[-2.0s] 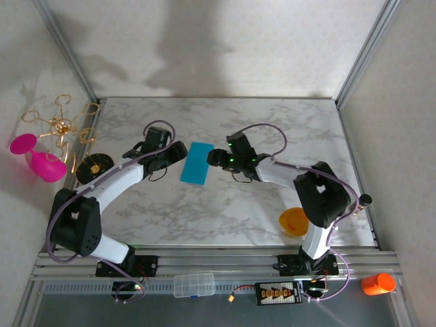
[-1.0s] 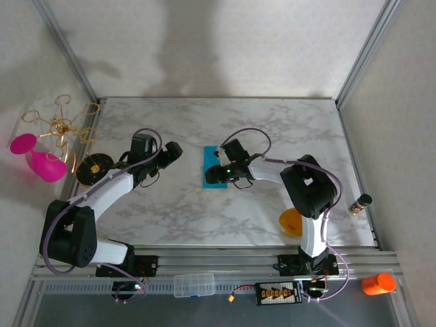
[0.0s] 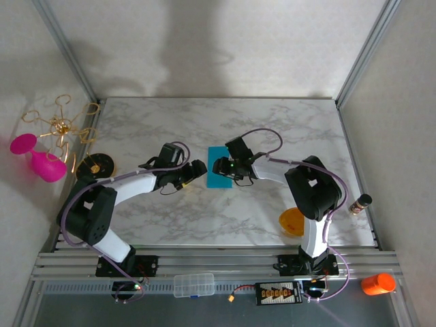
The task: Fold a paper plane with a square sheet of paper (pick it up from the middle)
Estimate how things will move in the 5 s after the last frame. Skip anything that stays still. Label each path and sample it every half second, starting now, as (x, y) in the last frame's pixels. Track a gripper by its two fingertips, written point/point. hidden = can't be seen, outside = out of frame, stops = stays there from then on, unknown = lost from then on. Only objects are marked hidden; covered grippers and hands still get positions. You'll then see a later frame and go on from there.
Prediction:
robot's left gripper: (191, 180)/(205, 171) (201, 181)/(209, 176) (205, 180)/(211, 176) (206, 180)/(212, 176) (210, 176)/(215, 174) (210, 180)/(215, 178) (209, 176)/(212, 174) stops
robot's right gripper: (216, 170)/(225, 173) (217, 172)/(226, 175) (219, 173)/(226, 175) (220, 174)/(225, 176) (220, 174)/(225, 176) (220, 174)/(225, 176) (219, 173)/(225, 175) (217, 172)/(226, 175) (218, 164)/(233, 163) (210, 178)/(228, 164) (210, 190)/(223, 176)

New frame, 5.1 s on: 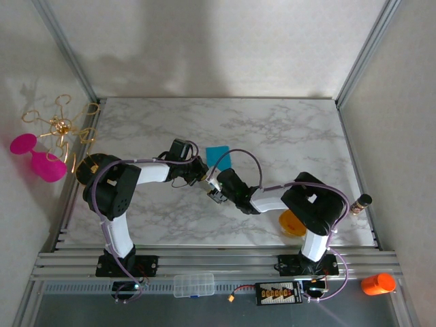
teal sheet of paper: (219, 167) (219, 167) (219, 167) (219, 167) (219, 167) (216, 172) (214, 175) stops
robot's left gripper: (210, 174)/(210, 174) (210, 174)/(210, 174) (210, 174)/(210, 174) (210, 174)/(210, 174) (208, 175)/(210, 173) (200, 167)/(204, 162) (206, 169)/(209, 168) stops
robot's right gripper: (212, 189)/(223, 176) (217, 187)/(224, 179) (216, 186)/(220, 180) (215, 182)/(218, 179) (215, 182)/(215, 181) (209, 189)/(209, 189) (207, 191)/(207, 191) (210, 186)/(210, 186) (212, 183)/(212, 183) stops

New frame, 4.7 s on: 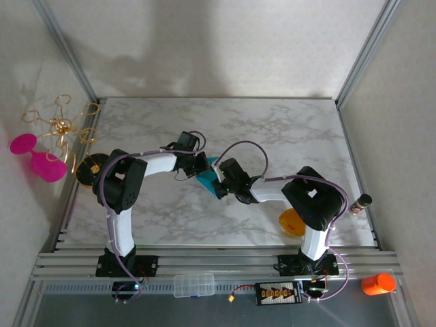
robot's left gripper: (208, 169)/(208, 169) (208, 166)/(211, 165) (204, 168)/(205, 168) (204, 168)/(205, 168) (204, 168)/(205, 168) (205, 168)/(205, 168) (205, 168)/(205, 168) (205, 168)/(205, 168) (205, 168)/(206, 167) (198, 158)/(202, 157) (202, 174)/(204, 172)

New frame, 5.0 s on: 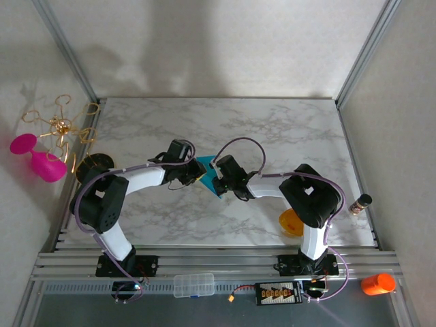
robot's right gripper: (216, 182)/(216, 181) (216, 182)/(216, 181) (216, 181)/(216, 181) (216, 181)/(216, 181) (215, 181)/(216, 181) (215, 181)/(215, 181) (215, 181)/(216, 180) (213, 176)/(216, 175) (208, 187)/(208, 187) (210, 188)/(210, 188) (211, 189)/(211, 189)

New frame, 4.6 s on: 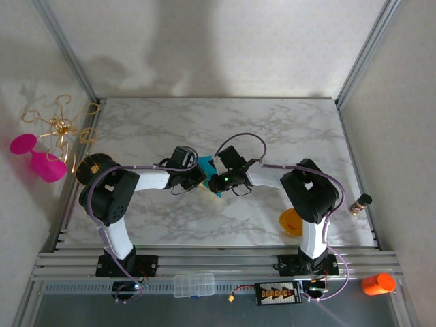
robot's right gripper: (211, 188)/(211, 188) (211, 189)/(211, 189) (212, 189)/(212, 189) (214, 192)/(214, 192) (215, 194)/(216, 194) (219, 197)/(220, 197) (214, 190)/(215, 190) stops

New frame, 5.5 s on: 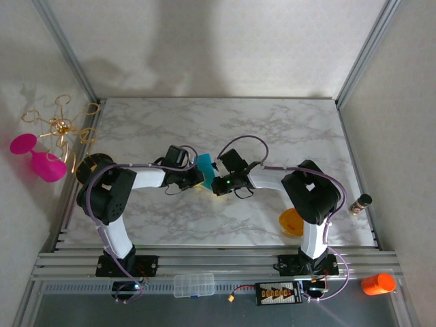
robot's left gripper: (202, 180)/(203, 180) (188, 173)/(189, 172) (197, 166)/(198, 165) (203, 171)/(203, 171) (201, 172)/(202, 172) (201, 172)/(201, 171) (201, 171)/(201, 171) (203, 170)/(205, 168) (186, 161)/(193, 155) (190, 168)/(196, 162) (193, 171)/(198, 166)
robot's right gripper: (215, 191)/(215, 191) (215, 191)/(215, 191) (212, 187)/(212, 187) (211, 187)/(212, 187) (204, 175)/(204, 175) (206, 181)/(207, 181) (215, 191)/(215, 191) (216, 176)/(221, 177) (208, 168)/(211, 169) (210, 169)/(214, 170) (210, 169)/(215, 170)

